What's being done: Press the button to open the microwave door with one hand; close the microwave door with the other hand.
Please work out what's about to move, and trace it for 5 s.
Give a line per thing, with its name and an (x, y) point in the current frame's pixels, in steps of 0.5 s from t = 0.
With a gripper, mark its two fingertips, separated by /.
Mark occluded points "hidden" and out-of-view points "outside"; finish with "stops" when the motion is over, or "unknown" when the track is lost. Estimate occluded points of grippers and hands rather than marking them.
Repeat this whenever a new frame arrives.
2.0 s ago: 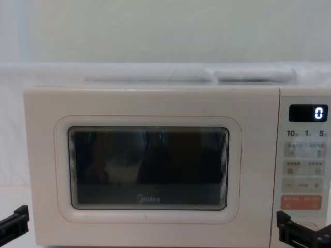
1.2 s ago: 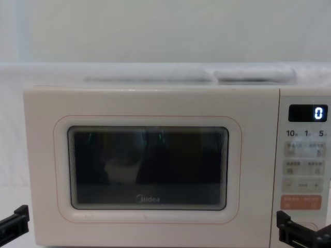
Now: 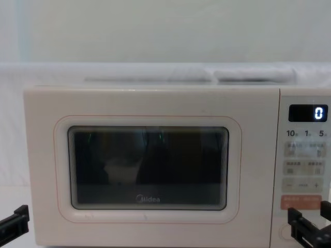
right gripper: (292, 214)/(324, 208) (307, 213)/(316, 212) (310, 214)/(317, 213) (315, 223)/(321, 222) (311, 232)/(317, 231) (308, 233)/(314, 232) (307, 233)/(313, 231) (305, 232)/(311, 231) (300, 230)/(307, 229) (298, 229)/(304, 228) (295, 228)/(301, 227)

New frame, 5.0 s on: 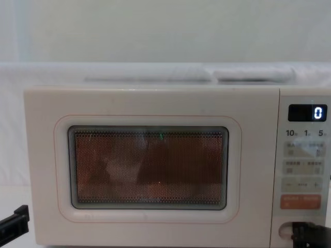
cream microwave door: (152, 166) (147, 174) (16, 177) (18, 175) stops
right gripper: (295, 228)/(301, 227) (297, 228)/(304, 227) (310, 224)/(317, 223) (322, 229)/(328, 227) outside (330, 224)/(330, 223) (327, 230)/(330, 229) (324, 233)/(330, 231) stops

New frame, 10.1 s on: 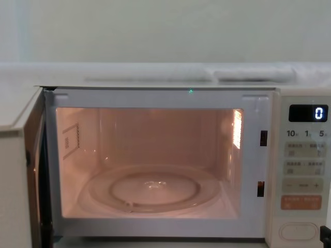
cream microwave door: (19, 174) (37, 174) (69, 174) (75, 174) (78, 174) (81, 174) (81, 174) (81, 174) (106, 173) (137, 173) (155, 171)
left gripper: outside outside (22, 147)/(30, 150) (26, 141)/(33, 145) (20, 131)/(27, 134) (16, 123)/(23, 126) (20, 124)/(27, 127) (24, 125)/(31, 128) (52, 122)/(59, 125) (86, 118)/(93, 120) (117, 110)/(123, 112)

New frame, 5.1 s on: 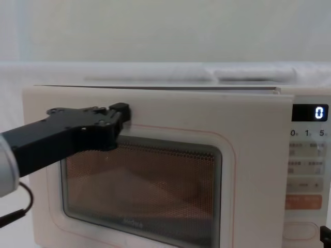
cream microwave door: (156, 171) (158, 169) (157, 168) (155, 166) (154, 167) (153, 168) (153, 166) (153, 163) (152, 165) stops
left gripper: (121, 109)/(127, 111) (133, 109)/(139, 111) (137, 108)/(144, 110) (139, 109)/(145, 111) (139, 111)/(145, 113) (140, 113)/(145, 115) (139, 112)/(145, 114) (138, 111)/(144, 113) (124, 123)/(132, 126) (94, 138)/(110, 146) (50, 170)/(94, 180)

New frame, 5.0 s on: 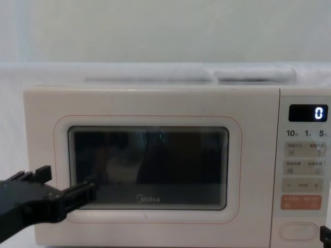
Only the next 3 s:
left gripper: (47, 172)/(93, 182) (40, 187)/(89, 196) (33, 201)/(85, 210) stops

